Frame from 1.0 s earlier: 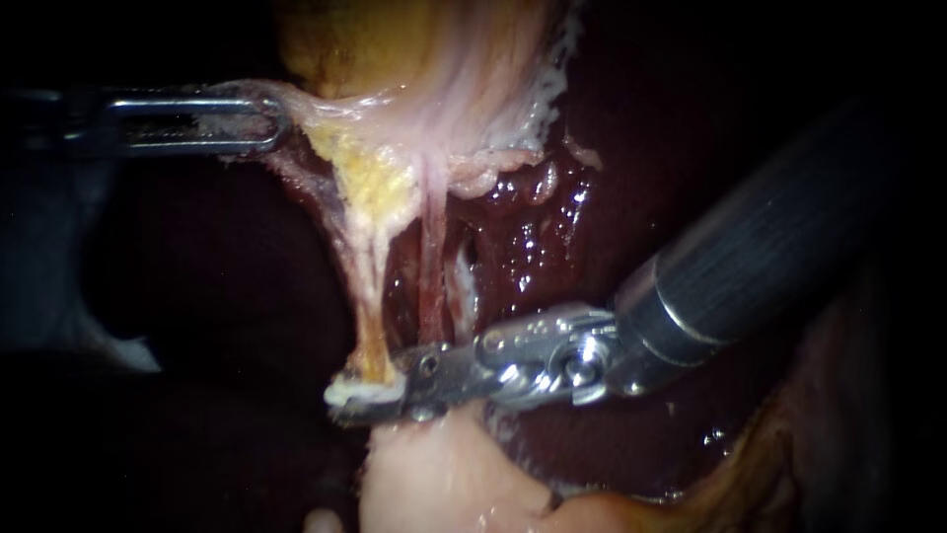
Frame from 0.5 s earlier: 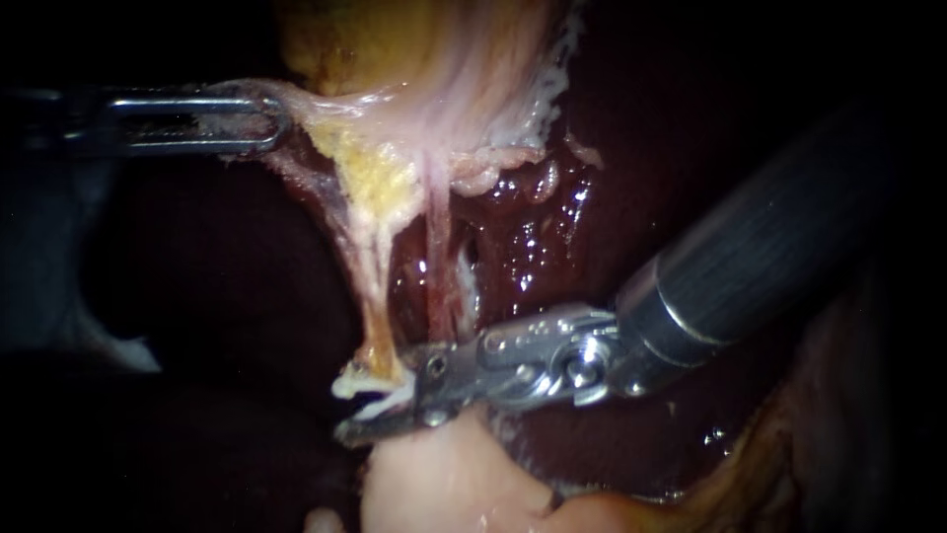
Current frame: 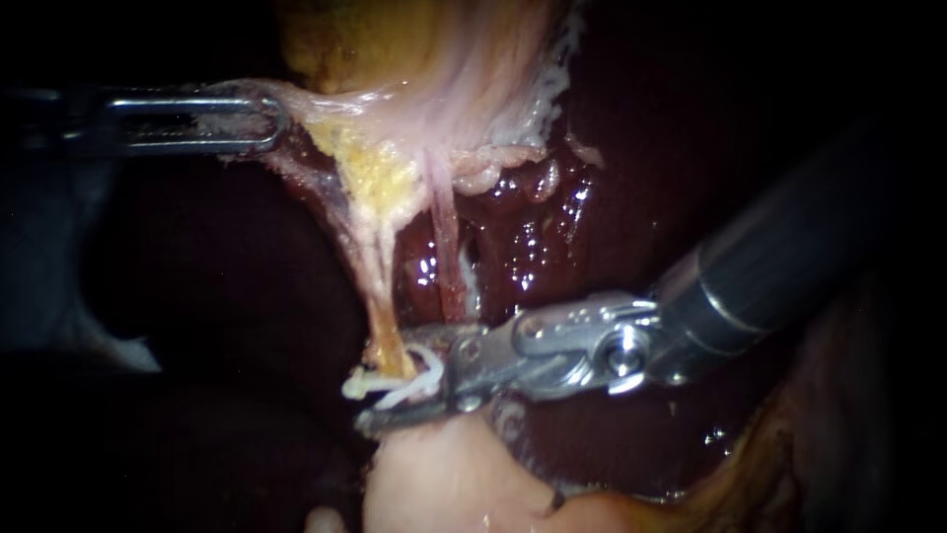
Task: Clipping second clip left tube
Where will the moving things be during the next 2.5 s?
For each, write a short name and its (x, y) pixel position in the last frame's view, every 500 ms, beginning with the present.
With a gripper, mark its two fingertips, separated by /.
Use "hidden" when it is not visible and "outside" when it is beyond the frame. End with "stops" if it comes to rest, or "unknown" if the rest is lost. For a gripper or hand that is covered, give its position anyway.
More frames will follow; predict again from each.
white surgical clip: (408, 372) (428, 336) (400, 361) (376, 384) (370, 402) (365, 421)
pale locked surgical clip: (376, 385) (368, 381) (365, 386) (362, 393) (358, 407) (354, 420)
yellowish tissue tube: (380, 308) (376, 302) (370, 305) (365, 310) (361, 320) (358, 331)
right gripper: (358, 425)/(368, 343) (368, 392)/(379, 306) (340, 415)/(351, 332) (317, 437)/(326, 356) (309, 454)/(316, 374) (301, 470)/(305, 391)

